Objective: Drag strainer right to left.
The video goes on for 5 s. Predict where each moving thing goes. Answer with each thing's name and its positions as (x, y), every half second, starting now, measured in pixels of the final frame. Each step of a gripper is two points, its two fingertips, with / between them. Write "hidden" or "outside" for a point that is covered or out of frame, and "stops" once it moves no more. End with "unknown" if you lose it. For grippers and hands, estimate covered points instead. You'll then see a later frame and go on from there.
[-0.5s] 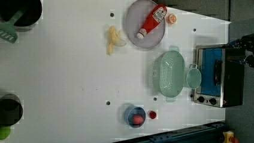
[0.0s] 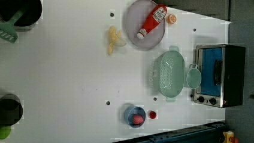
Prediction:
green oval strainer: (168, 74) (168, 74) (168, 74) (168, 74) (168, 74) (166, 74) (158, 74) (151, 74) (140, 75) (134, 75) (126, 75)
black robot gripper: outside outside outside (171, 66)/(175, 82) (165, 67)/(167, 82) (159, 69)/(160, 83) (150, 69)/(151, 84) (141, 69)/(142, 85) (126, 71)/(127, 87) (124, 69)/(125, 86) (114, 68)/(116, 85)

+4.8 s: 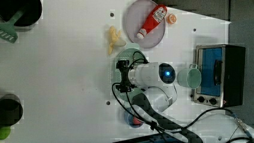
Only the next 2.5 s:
green oval strainer: (130, 74) (119, 75) (108, 76) (98, 77) (100, 77) (101, 76)
black robot gripper: (119, 67)/(121, 84) (107, 69)/(109, 86) (94, 70)/(96, 89) (85, 70)/(88, 90) (104, 64)/(110, 85) (122, 58)/(132, 79)

